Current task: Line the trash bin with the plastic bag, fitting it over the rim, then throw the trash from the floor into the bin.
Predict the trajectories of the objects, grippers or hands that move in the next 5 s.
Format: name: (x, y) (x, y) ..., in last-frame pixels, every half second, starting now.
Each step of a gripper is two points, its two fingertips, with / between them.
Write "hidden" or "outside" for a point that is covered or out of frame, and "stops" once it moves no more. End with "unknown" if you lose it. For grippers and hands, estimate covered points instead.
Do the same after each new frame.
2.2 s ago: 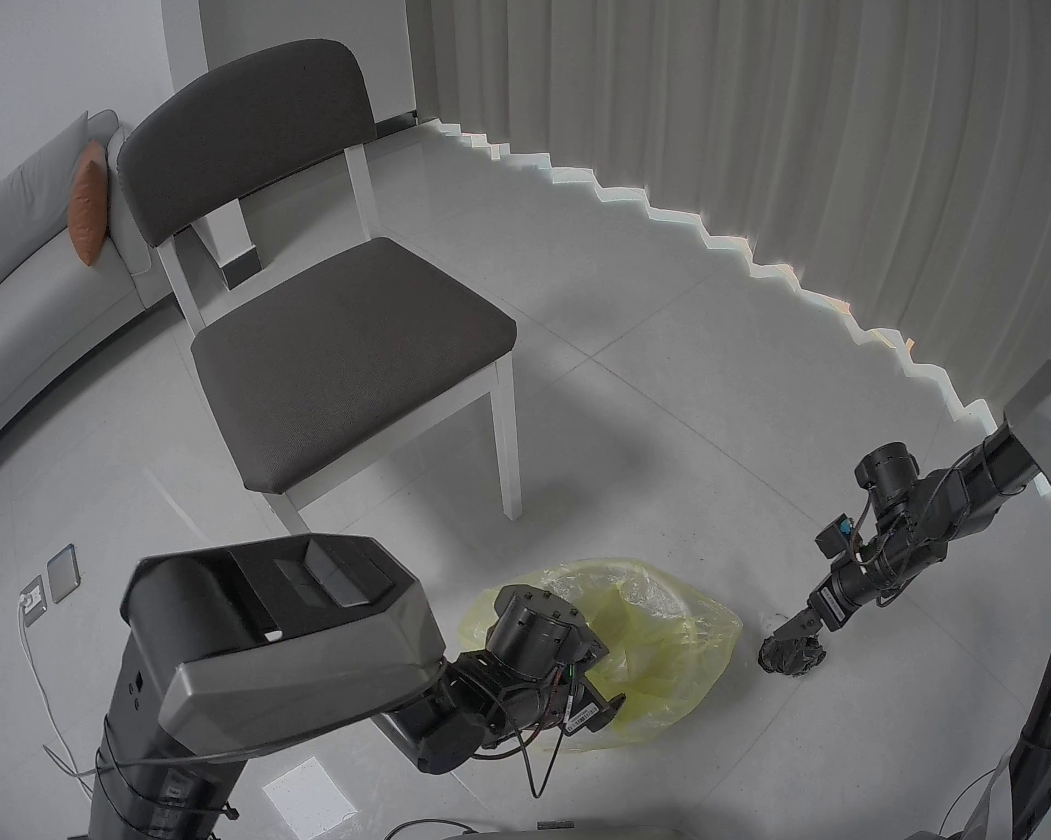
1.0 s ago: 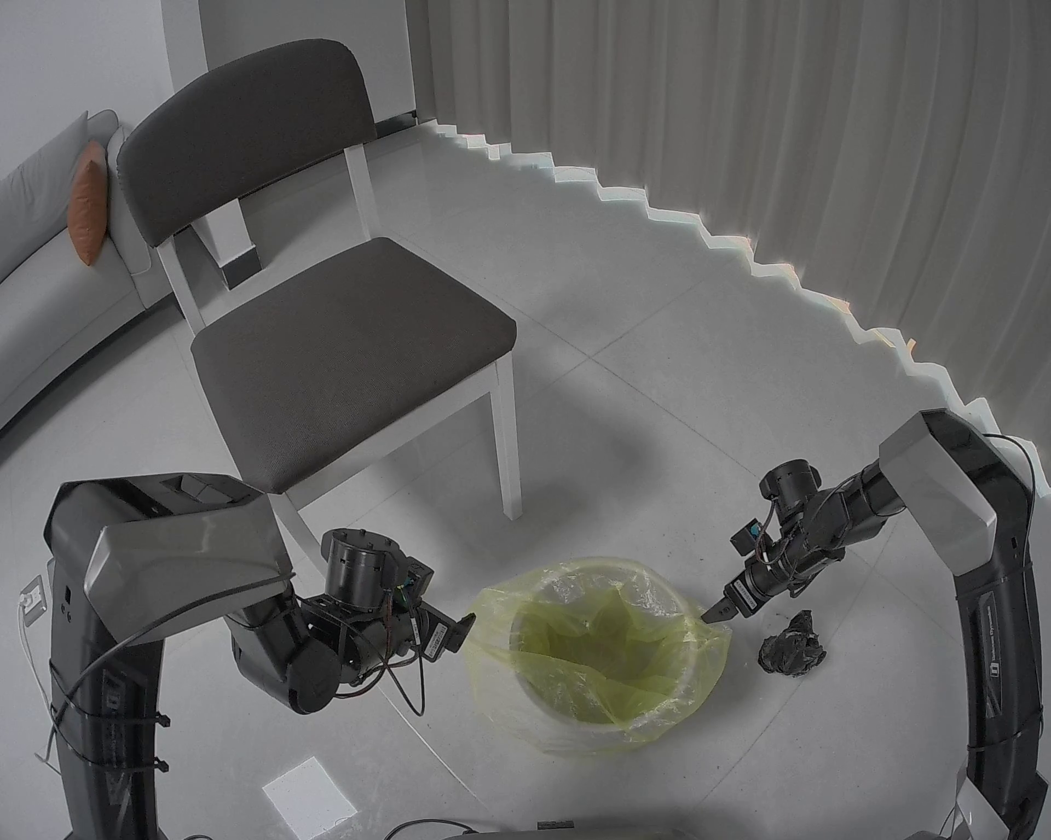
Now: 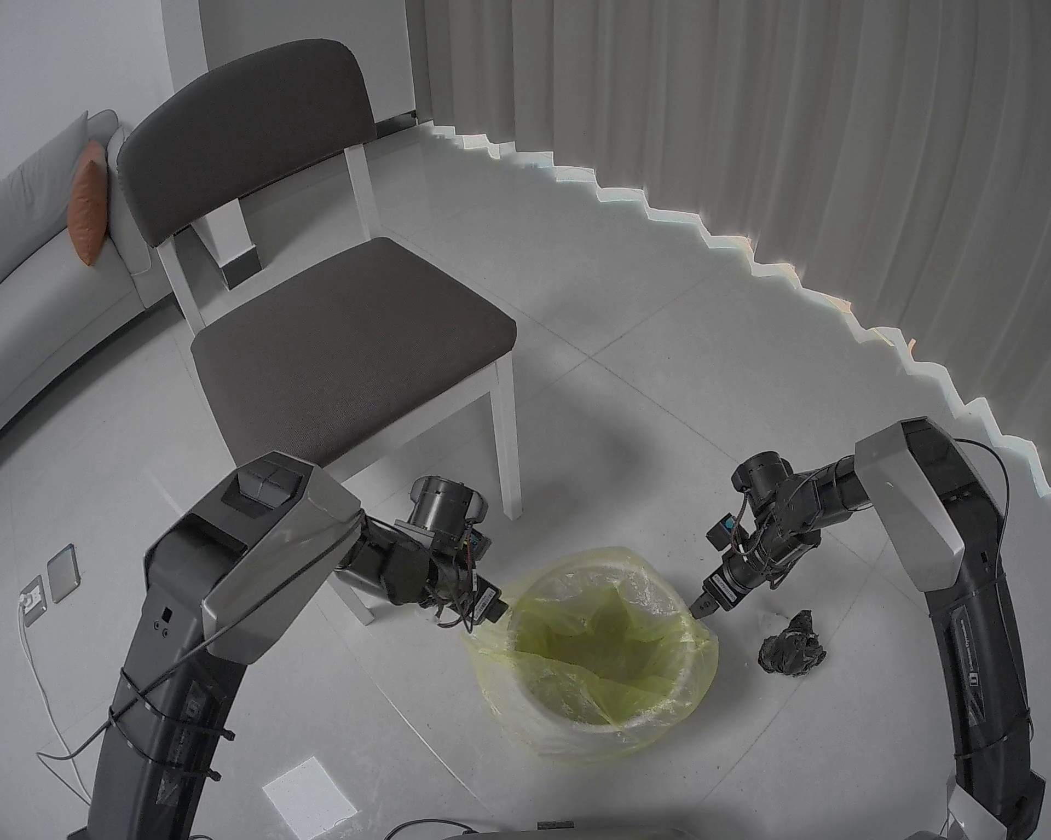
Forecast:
robot's left gripper: (448, 569)/(503, 610) (476, 559)/(532, 598) (464, 543)/(523, 579) (436, 531)/(500, 567) (410, 528)/(479, 568) (379, 531)/(452, 572) (372, 529)/(446, 570) (373, 531)/(446, 572) stops
robot's right gripper: (686, 617)/(726, 582) (678, 609)/(718, 573) (715, 598)/(756, 566) (756, 591)/(796, 563) (694, 584)/(737, 552) (654, 596)/(698, 562) (647, 609)/(686, 576) (668, 585)/(670, 583) (674, 566)/(676, 565) (657, 595)/(659, 594) (663, 609)/(705, 579)

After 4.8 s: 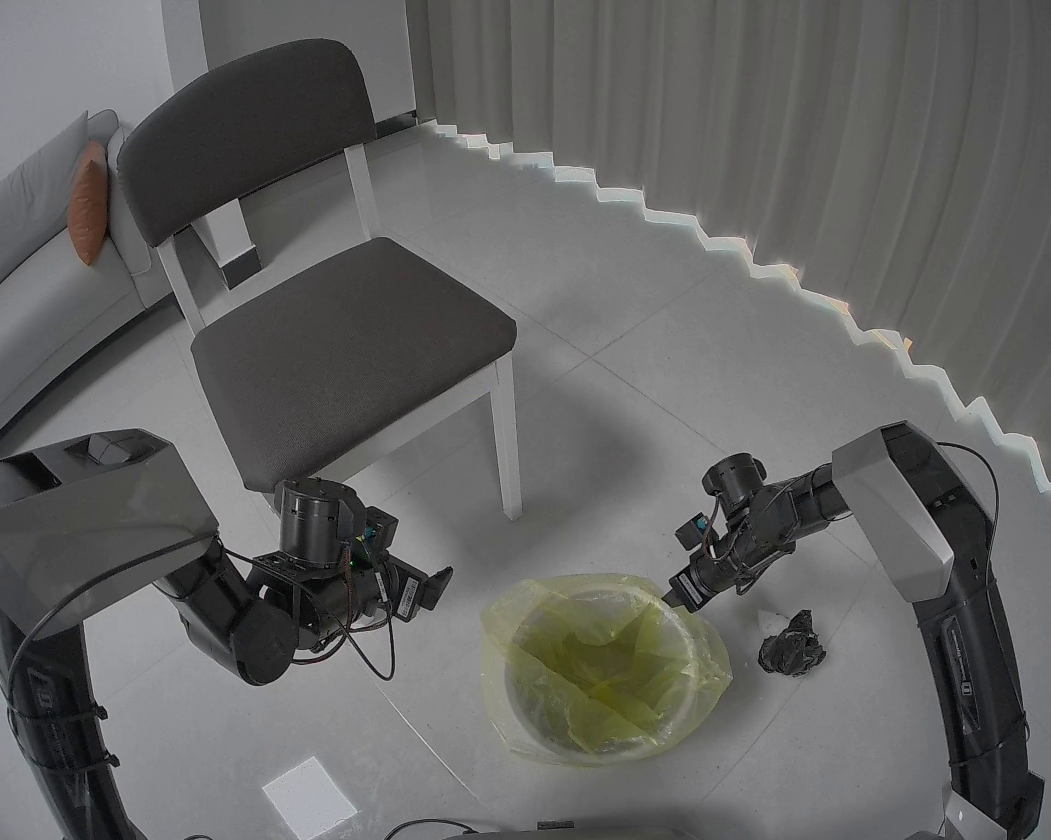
yellow plastic bag: (603, 668) (611, 665) (614, 650) (613, 630) stops
white trash bin: (599, 673) (609, 669) (614, 654) (614, 633) stops
crumpled black wrapper with white label: (792, 646) (792, 646) (790, 637) (786, 620) (785, 617) (785, 617) (788, 619) (795, 585) (763, 554) (695, 586) (632, 636)
robot's left gripper: (375, 535)/(448, 576) (376, 532)/(448, 571) (378, 523)/(450, 559) (380, 514)/(452, 547) (382, 512)/(455, 545) (384, 515)/(456, 548) (385, 516)/(457, 550) (383, 514)/(456, 548) (355, 497)/(434, 533) (326, 507)/(410, 540) (306, 500)/(393, 526)
robot's right gripper: (659, 606)/(676, 593) (700, 595)/(743, 568) (766, 591)/(807, 569) (781, 574)/(822, 553) (775, 566)/(817, 546) (774, 598)/(815, 579) (788, 603)/(798, 599) (806, 563)/(808, 562) (797, 496)/(799, 494) (701, 551)/(703, 547) (651, 603)/(653, 600)

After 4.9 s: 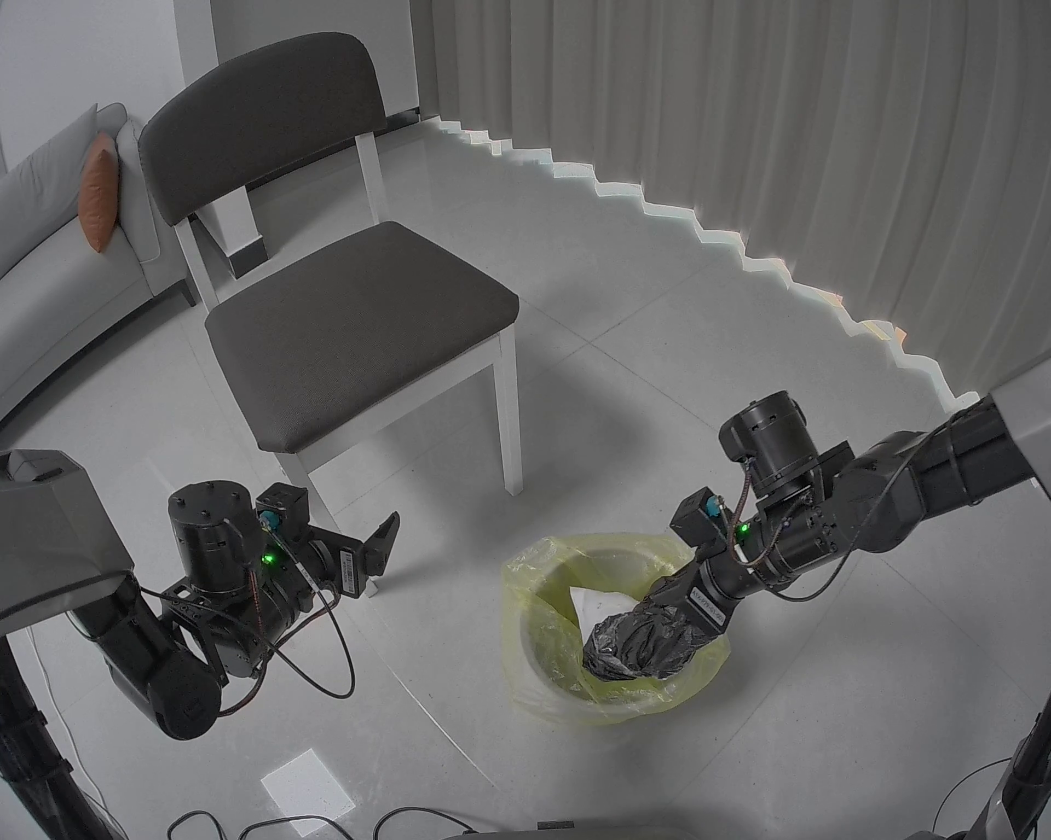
crumpled black wrapper with white label: (637, 635) (613, 638) (617, 641) (622, 643) (621, 647) (620, 651) stops
robot's left gripper: (310, 497)/(396, 524) (289, 509)/(375, 536) (285, 520)/(371, 546) (283, 527)/(369, 553) (288, 531)/(373, 558) (291, 544)/(376, 572) (289, 553)/(374, 581) (287, 556)/(372, 584) (288, 551)/(373, 577) (285, 519)/(373, 543) (257, 462)/(348, 479)
robot's right gripper: (658, 598)/(660, 595) (619, 616)/(621, 613) (631, 609)/(633, 606) (628, 618)/(630, 616) (609, 638)/(639, 598) (597, 638)/(641, 587) (647, 591)/(695, 551) (674, 557)/(722, 526) (676, 562)/(723, 534) (693, 558)/(740, 532) (742, 518)/(793, 490)

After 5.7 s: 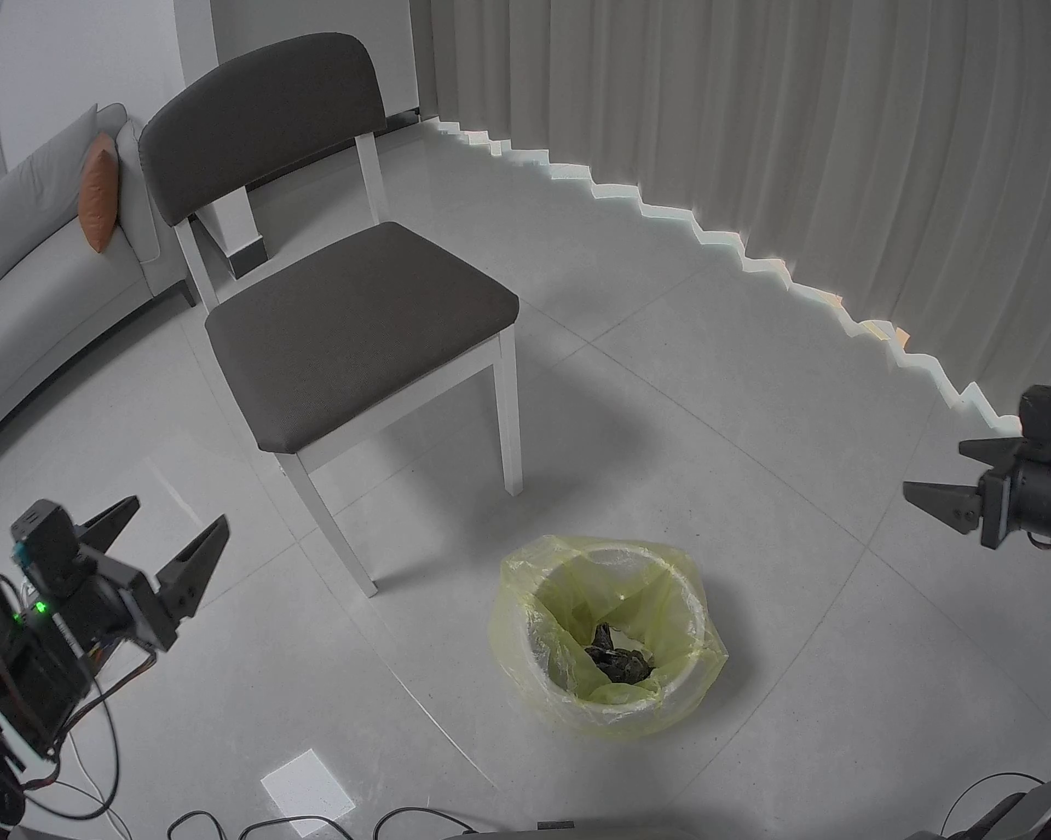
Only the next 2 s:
robot's left gripper: (142, 506)/(228, 531) (44, 639)/(107, 672) (34, 694)/(103, 732) (32, 696)/(108, 728) (15, 696)/(87, 714)
robot's right gripper: (907, 487)/(961, 450) (1013, 592)/outside (1000, 728)/(1047, 662) (992, 709)/(1043, 662) (995, 700)/(1050, 666)

